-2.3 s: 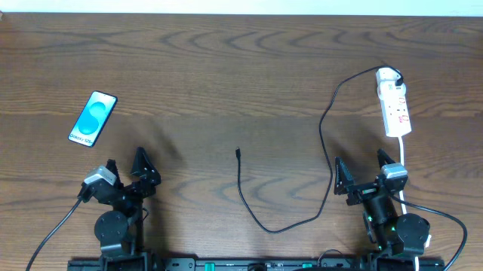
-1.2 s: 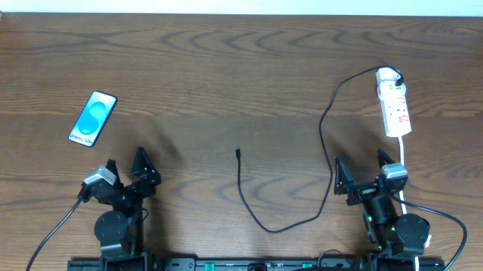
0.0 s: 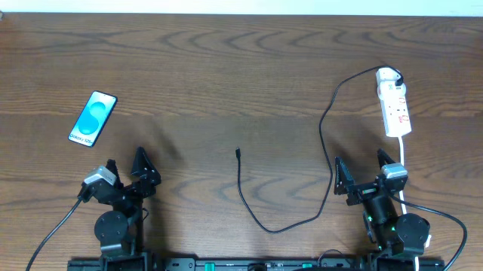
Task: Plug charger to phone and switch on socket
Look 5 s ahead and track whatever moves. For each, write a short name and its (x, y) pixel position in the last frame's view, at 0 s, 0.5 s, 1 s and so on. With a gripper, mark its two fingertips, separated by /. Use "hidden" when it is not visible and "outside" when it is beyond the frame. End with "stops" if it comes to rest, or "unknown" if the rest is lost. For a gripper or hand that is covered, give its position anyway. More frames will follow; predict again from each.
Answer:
robot's left gripper: (113, 161)/(141, 149) (114, 161)/(141, 149) (121, 160)/(149, 150) (114, 141)/(147, 131) (100, 130)/(137, 122) (99, 128)/(135, 120) (62, 118)/(100, 111) (64, 122)/(102, 121) (67, 110)/(101, 114) (71, 100)/(104, 109) (71, 112)/(103, 119)

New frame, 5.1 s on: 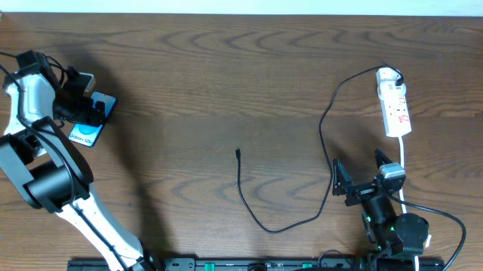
smartphone with blue screen: (93, 119) (96, 120) (98, 120) (102, 119) (107, 118) (111, 117) (114, 116) stops
robot's left gripper: (73, 114)/(104, 120) (82, 116)/(112, 124) (84, 117)/(112, 125) (86, 117)/(112, 124) (101, 110)/(125, 117) (99, 110)/(126, 117) (100, 109)/(129, 115) (102, 112)/(131, 117) stops

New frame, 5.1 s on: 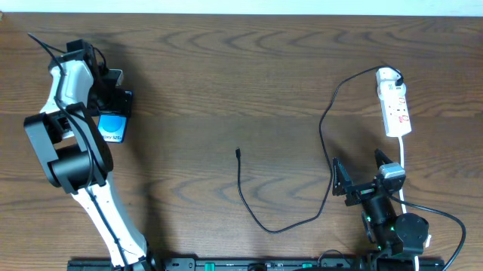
smartphone with blue screen: (115, 116) (140, 109) (200, 112) (240, 118) (250, 118) stops
robot's left gripper: (105, 113)/(129, 115) (131, 105)/(154, 109) (191, 107)/(213, 111) (234, 117)/(257, 119) (240, 118)/(264, 114) (237, 122)/(269, 117) (235, 116)/(270, 112) (245, 115)/(280, 114) (238, 121)/(272, 119) (237, 126)/(270, 125) (236, 127)/(269, 126)

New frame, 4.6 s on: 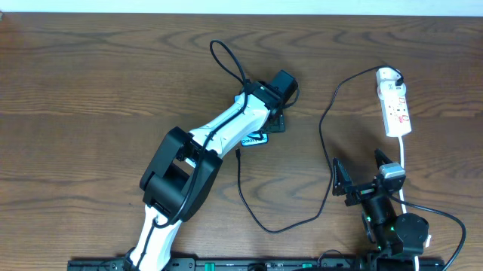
smartphone with blue screen: (251, 120) (251, 120) (251, 120) (251, 120) (251, 120) (251, 120) (251, 120) (249, 115) (246, 110) stops
robot's left gripper: (237, 126)/(270, 124) (235, 129)/(268, 128) (237, 133)/(269, 130) (240, 137)/(268, 134) (242, 138)/(267, 134) (242, 137)/(266, 134) (242, 137)/(266, 134) (232, 134)/(256, 129) (239, 125)/(263, 119) stops
robot's right gripper: (335, 159)/(374, 149) (335, 159)/(374, 149) (335, 159)/(374, 149) (335, 159)/(374, 149) (335, 159)/(374, 149) (335, 159)/(374, 149) (335, 159)/(374, 149) (335, 159)/(374, 149) (328, 163)/(352, 156) (305, 170)/(326, 164) (275, 146)/(292, 145)

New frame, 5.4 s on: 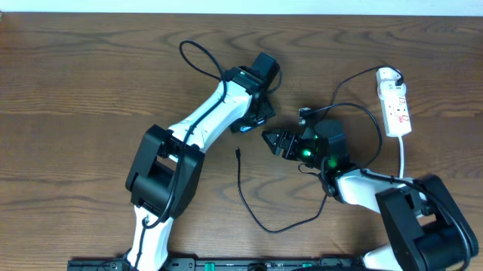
smartphone with blue screen: (242, 107) (239, 106) (235, 107) (241, 108) (260, 108) (274, 108) (279, 109) (291, 93) (292, 85) (272, 83) (254, 82)
robot's left gripper: (240, 124)/(263, 114) (239, 124)/(262, 113) (241, 125)/(263, 112) (235, 126)/(260, 111) (204, 105)/(231, 87) (208, 119)/(236, 106) (220, 126)/(246, 116) (226, 108)/(251, 101) (242, 97)/(262, 92) (255, 94)/(265, 92) (254, 84)/(258, 78)
robot's right gripper: (264, 133)/(279, 136) (257, 128)/(271, 132) (251, 115)/(255, 117) (252, 116)/(252, 116) (275, 105)/(275, 105) (288, 119)/(288, 119) (290, 120)/(290, 120) (292, 117)/(292, 117) (303, 93)/(303, 93) (283, 95)/(283, 95) (263, 98)/(263, 98)

